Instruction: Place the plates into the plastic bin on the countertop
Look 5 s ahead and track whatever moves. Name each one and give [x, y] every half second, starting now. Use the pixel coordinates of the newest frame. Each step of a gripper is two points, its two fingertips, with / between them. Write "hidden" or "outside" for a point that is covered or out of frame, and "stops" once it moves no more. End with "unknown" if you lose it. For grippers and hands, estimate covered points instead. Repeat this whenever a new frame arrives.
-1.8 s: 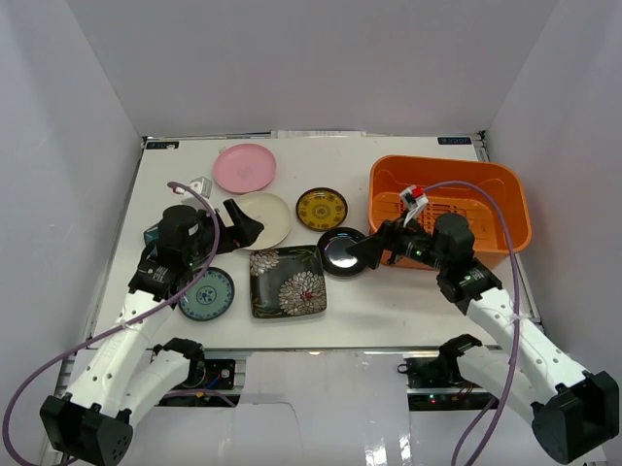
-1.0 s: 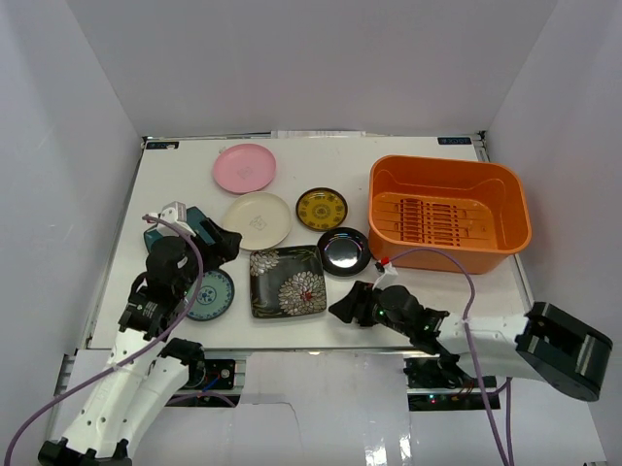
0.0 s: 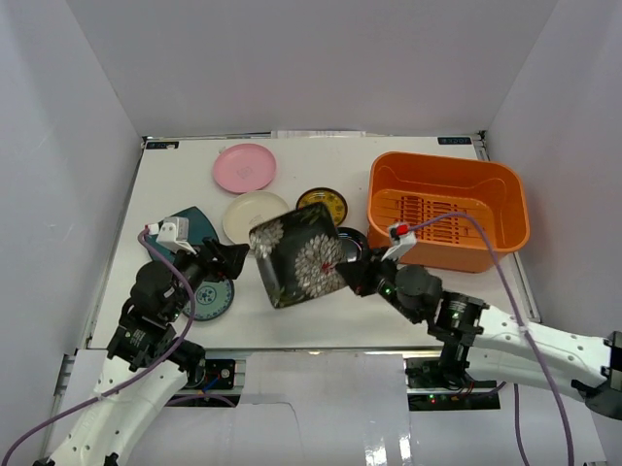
black floral square plate: [299, 255] [443, 140] [424, 215] [425, 218] [426, 219] [426, 219] [426, 219] [417, 225] stops
teal square plate: [182, 241] [182, 241] [182, 241] [182, 241] [182, 241] [182, 240] [186, 234] [186, 231] [177, 208] [235, 190] [286, 221]
orange plastic bin: [447, 210] [447, 210] [447, 210] [447, 210] [447, 211] [447, 211] [447, 211] [438, 217] stops
robot's left gripper: [221, 243]/[247, 243] [221, 244]/[247, 245] [223, 247]/[250, 244] [227, 250]/[254, 241] [162, 265]/[178, 243] [156, 276]/[168, 254] [169, 255]/[169, 254] [167, 250]/[167, 249] [164, 239]/[164, 238] [201, 213]/[201, 212] [251, 231]/[251, 231]
robot's right gripper: [338, 263]/[339, 263] [468, 163]/[468, 163] [451, 228]/[452, 228] [437, 211]/[464, 226] [406, 207]/[432, 211] [378, 231]/[401, 228] [373, 234]/[395, 229] [345, 239]/[367, 231] [319, 254]/[341, 244] [309, 234]/[329, 224] [310, 211]/[329, 205]

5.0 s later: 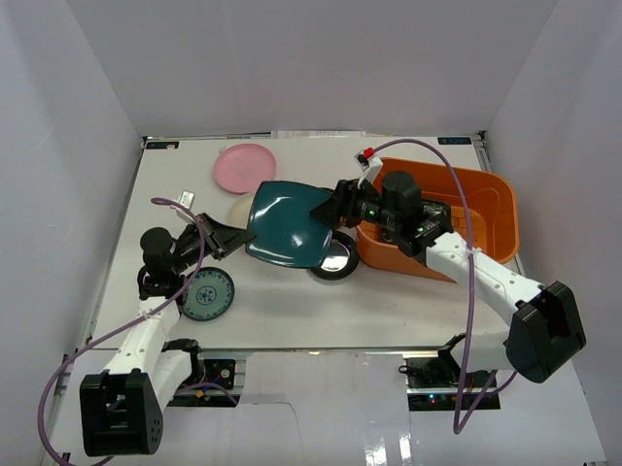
teal square plate: [291, 224] [339, 203] [392, 210] [429, 219] [432, 225] stops
cream round plate: [260, 219] [260, 219] [260, 219] [260, 219] [260, 217] [254, 205] [228, 161] [222, 143] [234, 145] [237, 149] [285, 152]
pink round plate: [244, 168] [244, 168] [244, 168] [244, 168] [244, 168] [244, 166] [244, 166] [244, 166] hidden [233, 189] [350, 154]
robot's left gripper: [254, 232]/[254, 232] [255, 220]/[261, 214] [229, 221]/[245, 204] [224, 244]/[240, 226] [229, 236]/[233, 233] [226, 224]/[226, 224] [187, 175]/[187, 175] [177, 161]/[177, 161] [200, 164]/[200, 164] [196, 165]/[196, 165] [224, 156]/[224, 156]
robot's right gripper: [311, 211]/[325, 207] [367, 191]/[367, 191] [457, 199]/[457, 199] [449, 209]/[461, 222] [453, 204]/[475, 221] [420, 204]/[445, 214] [310, 159]/[316, 157] [268, 165]/[293, 167] [261, 172]/[282, 178] [267, 181]/[267, 181] [356, 121]/[356, 121]

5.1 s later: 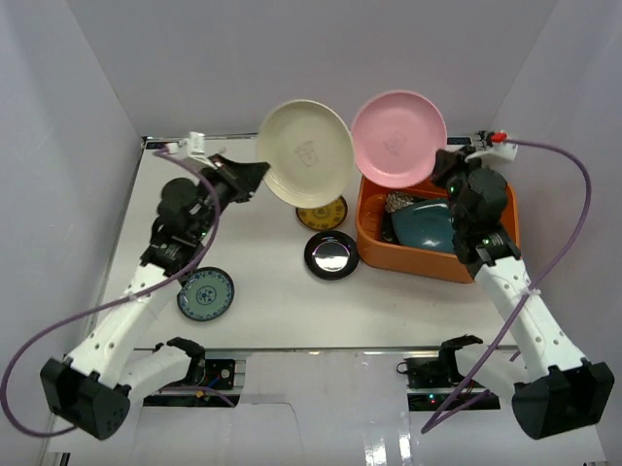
cream round plate: [306, 153] [392, 188] [421, 205] [424, 223] stops
pink round plate: [398, 139] [420, 226] [423, 227] hidden hidden hidden hidden hidden hidden hidden hidden
small black round plate: [331, 255] [331, 255] [331, 255] [331, 255] [331, 255] [329, 255] [317, 254] [341, 238] [404, 220] [422, 219] [422, 219]
yellow patterned plate: [322, 209] [322, 209] [322, 209] [322, 209] [322, 209] [322, 208] [321, 207] [321, 207] [321, 207] [322, 203] [290, 183]
robot's left gripper: [267, 163]/[267, 163] [353, 186]/[353, 186] [382, 195]/[389, 196] [323, 188]/[352, 190] [221, 277]/[239, 263] [214, 299]/[236, 283] [213, 281]/[239, 271] [257, 230]/[280, 222] [287, 226]/[302, 220] [304, 213]/[304, 213] [261, 181]/[261, 181]
robot's right gripper: [437, 151]/[437, 151] [444, 217]/[466, 230] [483, 180]/[499, 189] [389, 221]/[403, 219] [336, 300]/[352, 301] [345, 272]/[357, 284] [331, 272]/[331, 272] [379, 196]/[379, 196] [449, 209]/[450, 210] [417, 208]/[435, 215] [301, 284]/[315, 277]

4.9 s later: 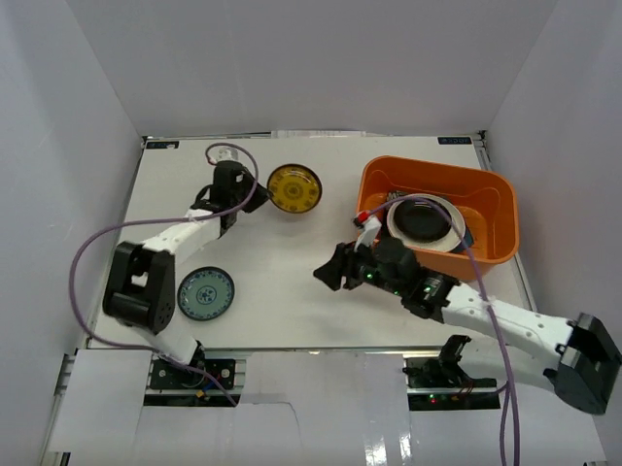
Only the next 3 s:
yellow patterned plate: [294, 188] [255, 140] [272, 158] [319, 168] [406, 189] [410, 211] [417, 213]
blue-green patterned plate: [206, 293] [206, 293] [243, 256] [347, 196] [415, 212] stops
robot's left gripper: [271, 194]/[271, 194] [225, 155]/[225, 155] [236, 172]/[236, 172] [308, 175]/[308, 175] [378, 183]/[378, 183] [382, 191]/[403, 190] [331, 162]/[362, 173]
robot's right gripper: [313, 272]/[327, 267] [232, 294]/[250, 289] [243, 276]/[243, 276] [433, 181]/[433, 181] [447, 214]/[463, 225] [488, 180]/[503, 189] [434, 199]/[459, 196]

